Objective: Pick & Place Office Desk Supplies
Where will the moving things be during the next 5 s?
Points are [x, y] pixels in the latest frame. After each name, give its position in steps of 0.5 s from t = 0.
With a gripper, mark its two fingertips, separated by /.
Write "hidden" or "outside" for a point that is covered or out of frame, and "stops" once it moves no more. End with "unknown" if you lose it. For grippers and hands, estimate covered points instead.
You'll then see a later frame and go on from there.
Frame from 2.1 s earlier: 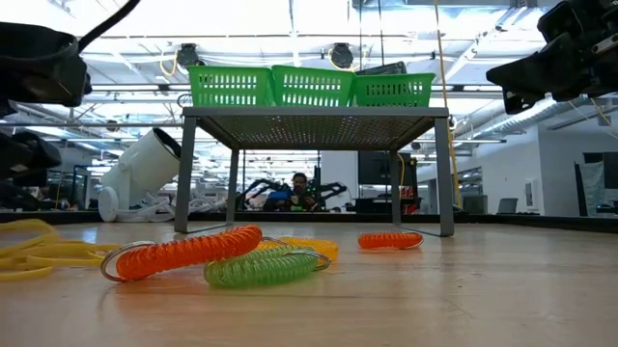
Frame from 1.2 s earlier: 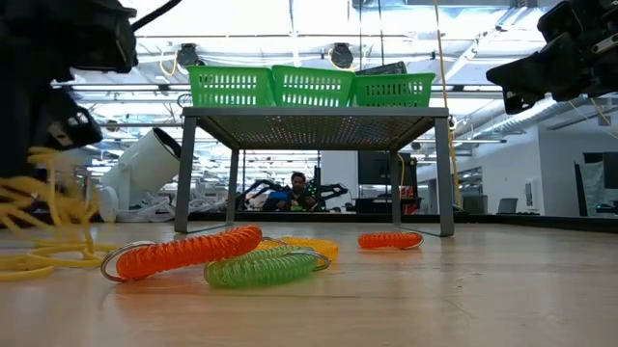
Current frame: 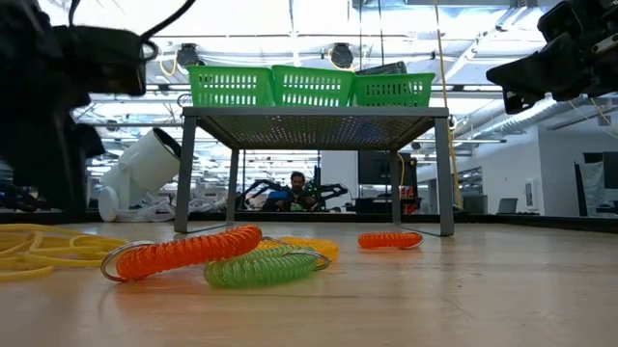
yellow rubber band: [39, 241] [39, 244] [39, 244] [80, 205] [125, 152] [174, 63] [202, 50] [231, 37] [249, 37] [250, 59] [251, 71]
yellow rubber band: [46, 247] [46, 249] [46, 249] [58, 238] [79, 222] [125, 196] [121, 213] [116, 230] [114, 240] stops
yellow rubber band: [58, 249] [58, 251] [58, 251] [61, 245] [71, 235] [101, 214] [101, 226] [101, 238] [101, 245] stops
yellow rubber band: [75, 255] [75, 255] [75, 255] [72, 253] [72, 248] [85, 237] [99, 240] [112, 243] [121, 245] stops
robot's left gripper: [84, 214]/[68, 204] [73, 247]/[54, 240] [70, 246]/[69, 246] [125, 161]/[125, 161] [179, 64]/[179, 64] outside outside outside [234, 14]/[234, 14] [239, 35]/[240, 35] [247, 48]/[248, 47]

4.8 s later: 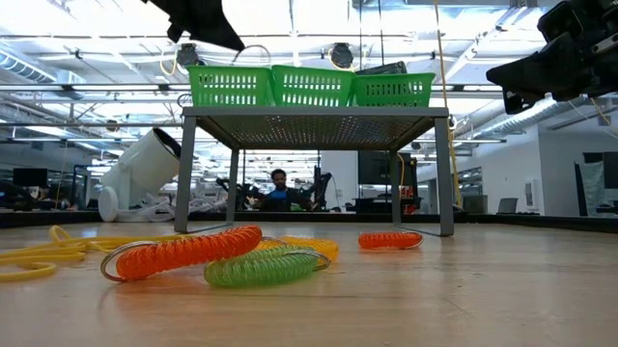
yellow rubber band: [114, 240] [114, 240] [114, 240] [114, 240] [114, 240] [114, 240] [114, 240] [114, 241] [114, 242] [116, 240] [129, 213]
yellow rubber band: [101, 245] [101, 245] [101, 245] [101, 245] [101, 245] [101, 245] [101, 245] [101, 245] [101, 245] [105, 246] [116, 233]
yellow rubber band: [121, 245] [121, 245] [121, 245] [121, 245] [121, 245] [121, 245] [121, 245] [121, 245] [121, 245] [121, 245] [135, 240]
robot's left gripper: [245, 48]/[245, 47] [246, 49]/[248, 48] [260, 15]/[261, 12] outside outside [192, 16]/outside [166, 168]/[137, 159] [129, 257]/[82, 266] [133, 262]/[97, 273] [133, 262]/[131, 263] [145, 194]/[143, 194]

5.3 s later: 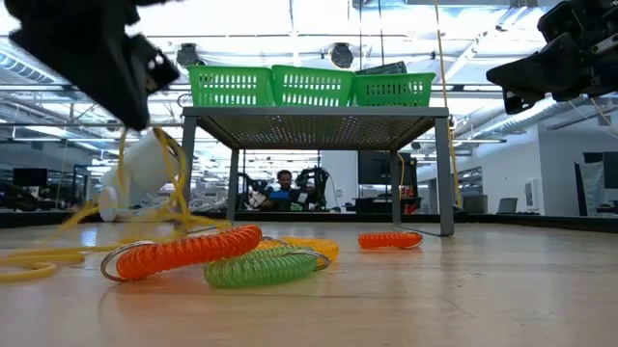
yellow rubber band: [149, 175] [155, 94] [173, 64] [190, 34] [208, 4] [225, 27] [241, 52] [244, 59] [244, 60] hidden hidden
yellow rubber band: [130, 218] [130, 200] [132, 214] [134, 227] [135, 241] stops
robot's left gripper: [145, 124]/[144, 124] [160, 11]/[160, 11] outside outside outside outside [245, 11]/[245, 11] [247, 16]/[248, 15] [247, 16]/[247, 16] [252, 36]/[253, 36] [255, 49]/[256, 49]

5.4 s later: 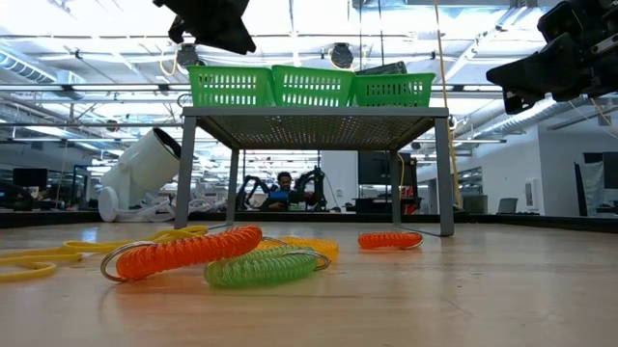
robot's left gripper: [247, 49]/[256, 47] [242, 16]/[253, 5] outside outside [182, 144]/[139, 126] [187, 225]/[144, 227] [193, 224]/[151, 223] [174, 237]/[132, 242] [168, 238]/[152, 240] [162, 251]/[148, 254] [165, 228]/[162, 228]

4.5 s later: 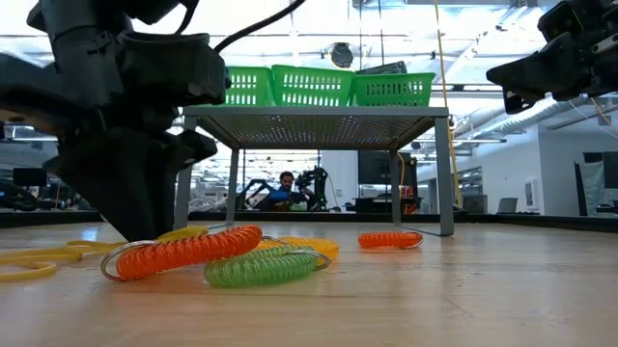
yellow rubber band: [136, 242] [141, 235] [139, 227] [163, 142] [180, 77] [196, 17] [210, 16] [239, 25] [252, 38] [248, 64] hidden
yellow rubber band: [145, 242] [145, 242] [145, 242] [154, 231] [153, 235] [149, 243] stops
robot's left gripper: [162, 251]/[148, 254] [165, 228]/[162, 228] [166, 215]/[165, 215] [187, 63]/[186, 62] outside outside outside outside [244, 4]/[245, 3] [245, 39]/[245, 38] [238, 65]/[239, 64]

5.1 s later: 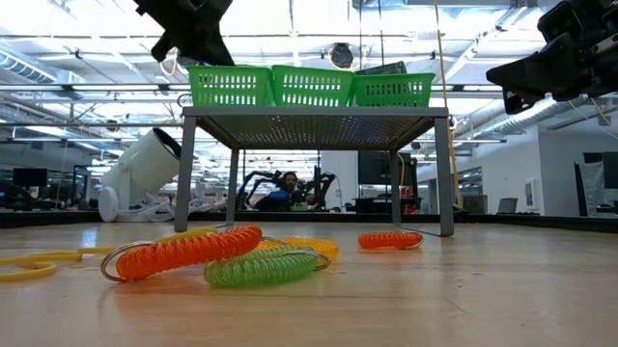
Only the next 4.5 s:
robot's left gripper: [235, 68]/[235, 68] [235, 79]/[236, 78] [236, 81]/[237, 81] [233, 81]/[244, 76] [233, 77]/[249, 67] [239, 57]/[252, 44] [238, 24]/[246, 4] outside outside [234, 53]/[197, 23]

